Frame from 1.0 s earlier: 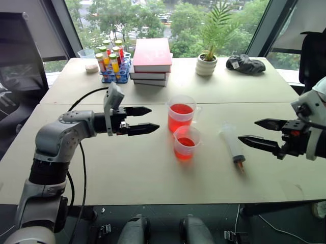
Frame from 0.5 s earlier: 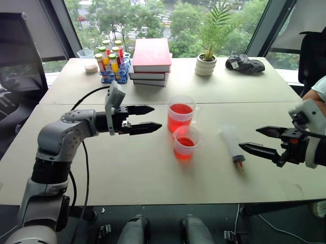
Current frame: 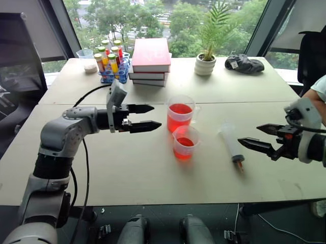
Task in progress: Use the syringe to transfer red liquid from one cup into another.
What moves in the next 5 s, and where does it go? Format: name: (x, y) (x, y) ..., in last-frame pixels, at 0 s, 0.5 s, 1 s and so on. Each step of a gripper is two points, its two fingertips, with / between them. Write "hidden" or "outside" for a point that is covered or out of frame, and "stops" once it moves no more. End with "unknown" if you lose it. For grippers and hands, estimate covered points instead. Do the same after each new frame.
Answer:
large clear plastic syringe: (233, 145) (233, 145) (236, 144) (220, 100) (201, 47) (188, 84) (183, 96) (183, 97) (183, 95) (184, 92) (183, 90)
left gripper: (155, 108)/(162, 124) (159, 107)/(167, 123) (157, 107)/(165, 124) (156, 100)/(164, 116) (156, 90)/(164, 106) (172, 71)/(183, 87) (181, 66)/(193, 81) (185, 66)/(191, 71) (186, 64)/(190, 67) (186, 59)/(190, 61) (185, 54)/(190, 57)
right gripper: (237, 140)/(256, 127) (224, 137)/(241, 133) (222, 138)/(236, 132) (209, 93)/(225, 89) (192, 36)/(212, 35) (179, 79)/(196, 75) (174, 89)/(190, 86) stops

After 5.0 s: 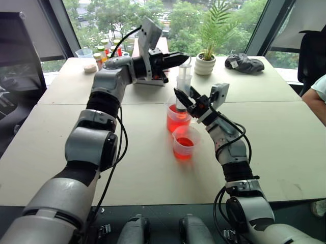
large clear plastic syringe: (183, 90) (182, 83) (194, 62) (197, 88) (194, 102) (192, 106) (188, 108) (189, 108) (193, 101) (213, 118) (236, 142)
left gripper: (185, 54)/(190, 57) (181, 25)/(198, 42) (163, 38)/(177, 52) (168, 50)/(179, 62) (191, 57)/(199, 68) (197, 63)/(202, 67) (194, 69)/(198, 72) (194, 73)/(198, 76) (180, 65)/(188, 77) (164, 80)/(172, 93) (159, 99)/(168, 114)
right gripper: (174, 88)/(190, 85) (173, 79)/(190, 76) (183, 58)/(202, 55) (185, 87)/(205, 83) (182, 101)/(201, 96) (181, 105)/(199, 100) (177, 105)/(196, 99) (177, 104)/(196, 98) (181, 95)/(201, 89) (200, 112)/(218, 106) (223, 135)/(237, 129)

